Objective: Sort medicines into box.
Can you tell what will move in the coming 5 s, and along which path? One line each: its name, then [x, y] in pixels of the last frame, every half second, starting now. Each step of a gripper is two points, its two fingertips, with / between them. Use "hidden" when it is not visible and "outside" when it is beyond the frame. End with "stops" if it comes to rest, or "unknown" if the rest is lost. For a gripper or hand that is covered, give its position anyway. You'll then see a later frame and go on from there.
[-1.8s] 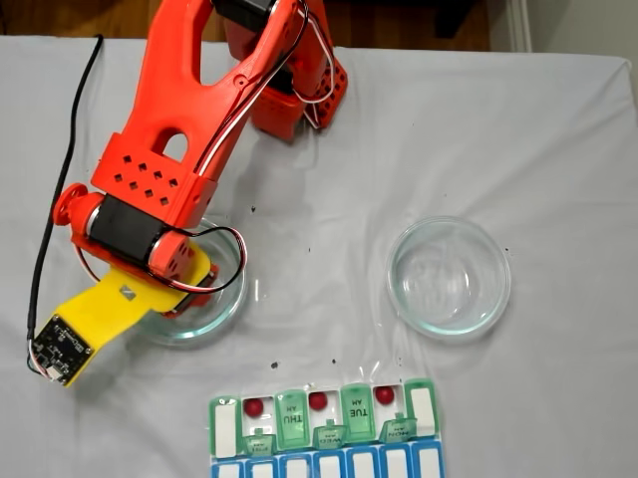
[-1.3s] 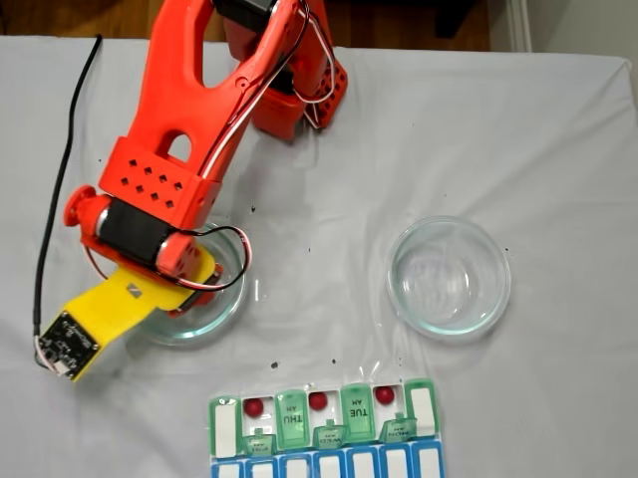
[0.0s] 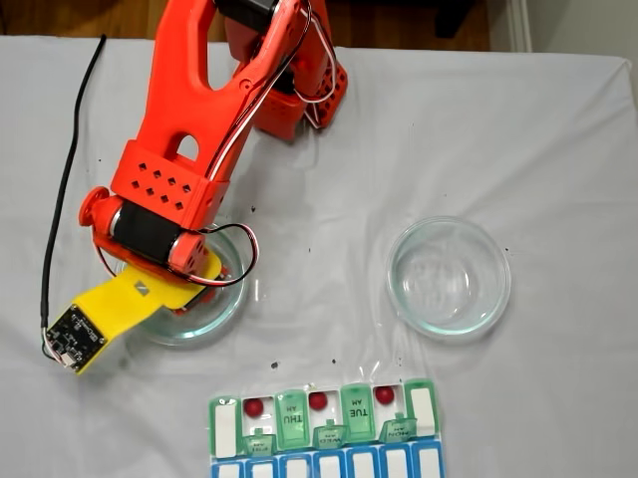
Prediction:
green pill: hidden hidden hidden [192, 316] [338, 362] [377, 379] [384, 398] [392, 417] [381, 410] stops
gripper: [187, 280]/[198, 292] [187, 282]/[195, 291] [176, 297]/[183, 306] [194, 316]/[201, 326] [331, 363]/[339, 372] [373, 380]/[381, 388] [379, 398]/[387, 406] [378, 392]/[402, 423] [329, 358]/[330, 359] [210, 278]/[210, 278] [185, 260]/[192, 274]

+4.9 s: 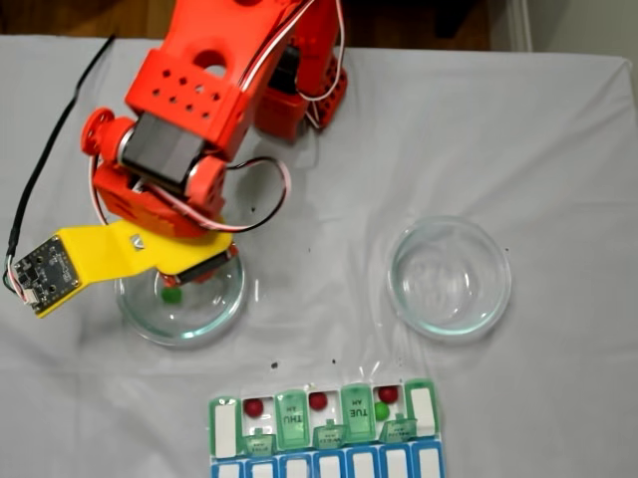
green pill: hidden hidden hidden hidden hidden hidden hidden hidden hidden [273, 365] [303, 384]
gripper: [189, 263]/[192, 269] [180, 260]/[193, 283] [188, 259]/[200, 282] [188, 260]/[199, 281] [190, 260]/[201, 280] [190, 260]/[200, 278] [194, 258]/[199, 268] [198, 254]/[203, 265] [186, 291]/[190, 303] [271, 366]/[275, 378] [298, 390]/[303, 401]

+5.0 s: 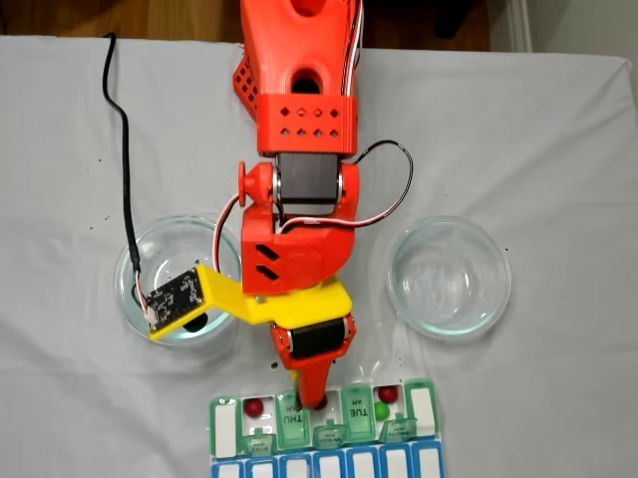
green pill: [303, 384] [312, 373] [313, 381] [314, 388] [316, 395] hidden [329, 416] stops
gripper: [298, 390]/[303, 401] [307, 371]/[312, 382] [307, 381]/[311, 392] [308, 387]/[313, 398] [309, 399]/[314, 409] [315, 398]/[321, 410] [314, 399]/[326, 423] [290, 352]/[291, 353] [180, 301]/[180, 301] [170, 268]/[180, 283] [171, 285]/[181, 298]

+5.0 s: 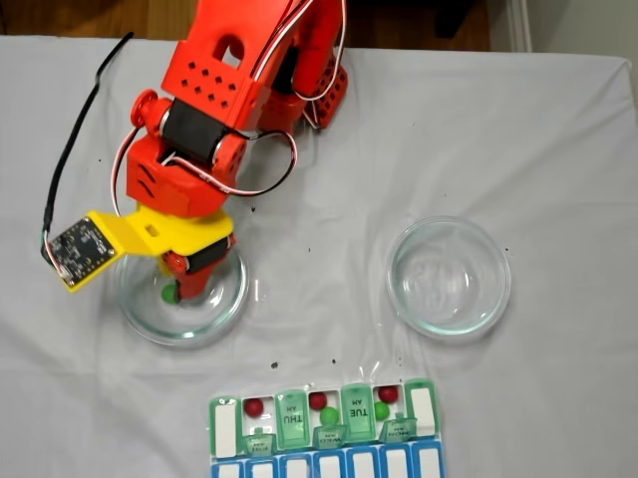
green pill: [171, 294] [171, 295] [171, 296] [166, 295] [162, 294] [161, 295] [161, 296] [163, 300] stops
gripper: [171, 285]/[181, 298] [173, 291]/[184, 303] [171, 296]/[182, 307] [161, 292]/[173, 303] [152, 293]/[168, 307] [151, 295]/[169, 309] [152, 298]/[169, 312] [158, 298]/[175, 311] [161, 300]/[176, 312] [158, 298]/[173, 311] [154, 296]/[169, 309]

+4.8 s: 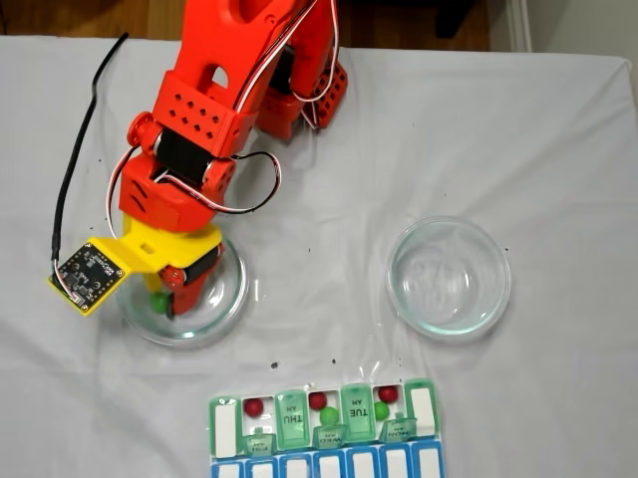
green pill: [161, 303] [160, 303] [158, 303] [159, 303] [161, 303] [161, 304] [169, 295] [198, 329] hidden hidden hidden
gripper: [153, 298]/[168, 310] [151, 300]/[166, 314] [147, 302]/[163, 316] [149, 300]/[166, 313] [150, 298]/[167, 311] [149, 299]/[159, 307] [163, 293]/[171, 300] [199, 329]/[206, 338] [257, 411]/[261, 422] [260, 420]/[265, 432] [248, 432]/[260, 459]

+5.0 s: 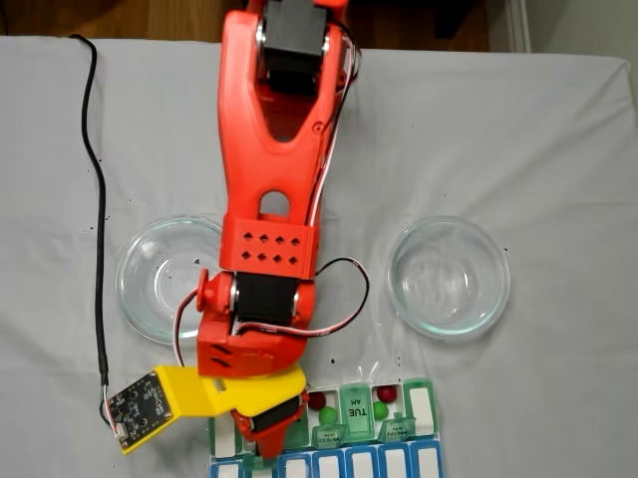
green Monday pillbox lid: [398, 429] [398, 429] [398, 429] [398, 429] [397, 428] [397, 426] [394, 415] stops
gripper: [248, 432]/[260, 459] [251, 408]/[252, 411] [355, 423]/[355, 424] [406, 437]/[406, 437] [417, 436]/[417, 436] [409, 444]/[409, 445] [393, 414]/[393, 414] [390, 385]/[390, 385] [391, 386]/[391, 386] [374, 463]/[374, 463] [341, 475]/[341, 475]

